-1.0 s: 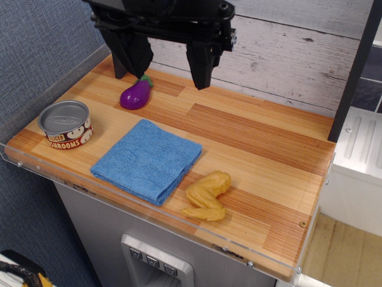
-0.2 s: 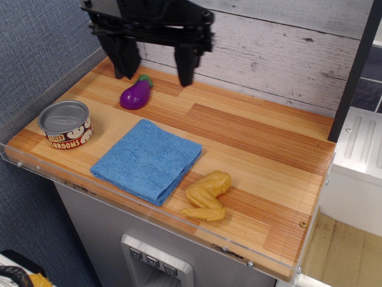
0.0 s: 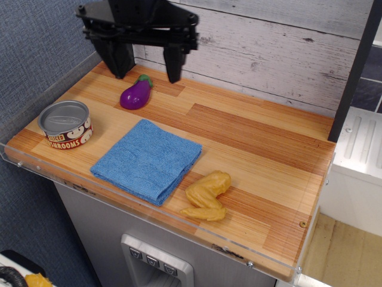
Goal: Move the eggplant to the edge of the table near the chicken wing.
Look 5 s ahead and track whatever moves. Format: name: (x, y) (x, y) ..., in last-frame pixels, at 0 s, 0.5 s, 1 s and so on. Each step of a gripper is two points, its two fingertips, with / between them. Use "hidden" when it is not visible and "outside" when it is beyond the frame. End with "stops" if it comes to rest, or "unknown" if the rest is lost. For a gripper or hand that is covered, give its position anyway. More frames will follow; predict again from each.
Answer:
purple toy eggplant: (136, 94) (136, 94) (136, 94) (136, 94) (136, 94) (136, 94) (135, 93) (136, 87) (159, 85) (200, 107) (235, 129)
black robot gripper: (120, 78)/(174, 83) (119, 72)/(165, 76) (128, 71)/(167, 77) (129, 75)/(161, 84) (122, 86)/(152, 96) (118, 96)/(148, 106) (120, 96)/(147, 105) (122, 92)/(152, 97) (144, 90)/(178, 94) (192, 118)/(222, 112) (229, 141)/(258, 133)

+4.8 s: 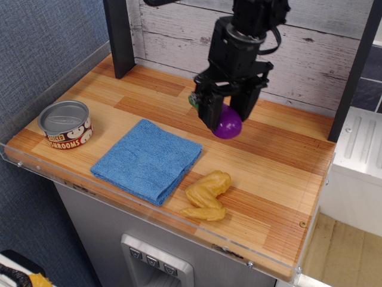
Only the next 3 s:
purple toy eggplant: (220, 118) (259, 147) (283, 166) (283, 173) (284, 179) stops
black robot gripper: (213, 130)/(241, 121) (252, 159)/(283, 150) (275, 178)/(309, 170) (273, 185)/(313, 178) (272, 192)/(316, 185) (234, 158)/(282, 153) (195, 124)/(248, 121)

